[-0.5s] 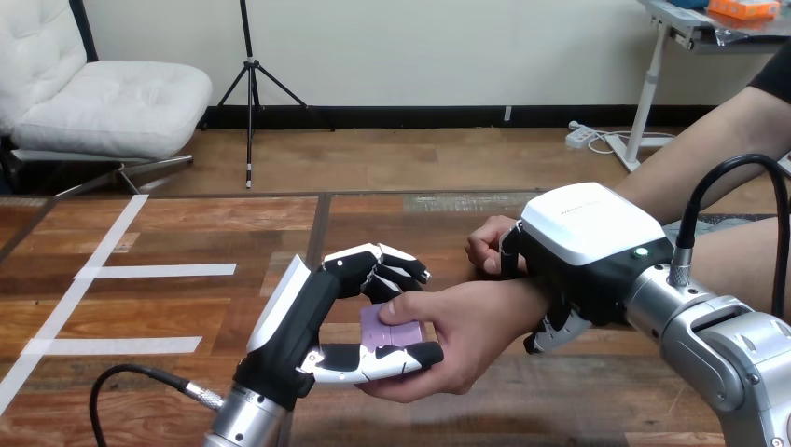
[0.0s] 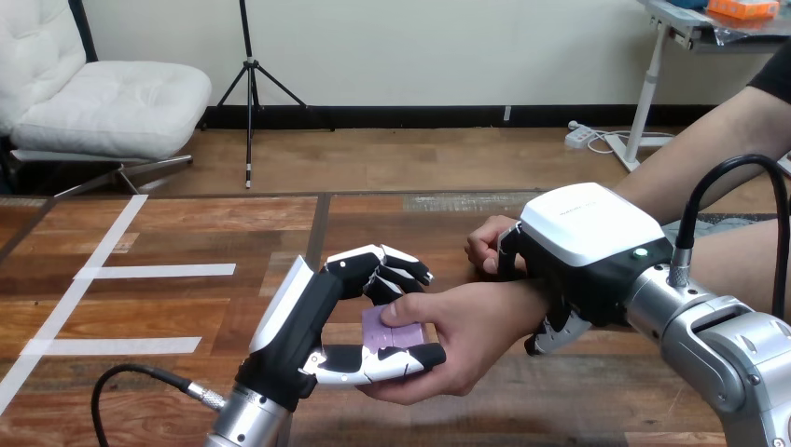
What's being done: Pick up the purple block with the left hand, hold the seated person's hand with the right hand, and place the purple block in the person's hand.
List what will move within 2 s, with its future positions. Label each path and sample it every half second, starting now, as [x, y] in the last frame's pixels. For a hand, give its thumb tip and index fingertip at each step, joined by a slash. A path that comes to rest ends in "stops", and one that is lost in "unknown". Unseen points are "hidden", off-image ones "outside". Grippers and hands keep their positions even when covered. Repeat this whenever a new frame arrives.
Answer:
left robot hand: [442, 354]/[431, 278] [445, 353]/[435, 278] [447, 365]/[433, 255] [450, 377]/[430, 232] [446, 380]/[428, 228]
right robot hand: [529, 347]/[507, 277] [531, 346]/[504, 277] [533, 350]/[499, 265] [535, 354]/[493, 253] [537, 361]/[496, 255]

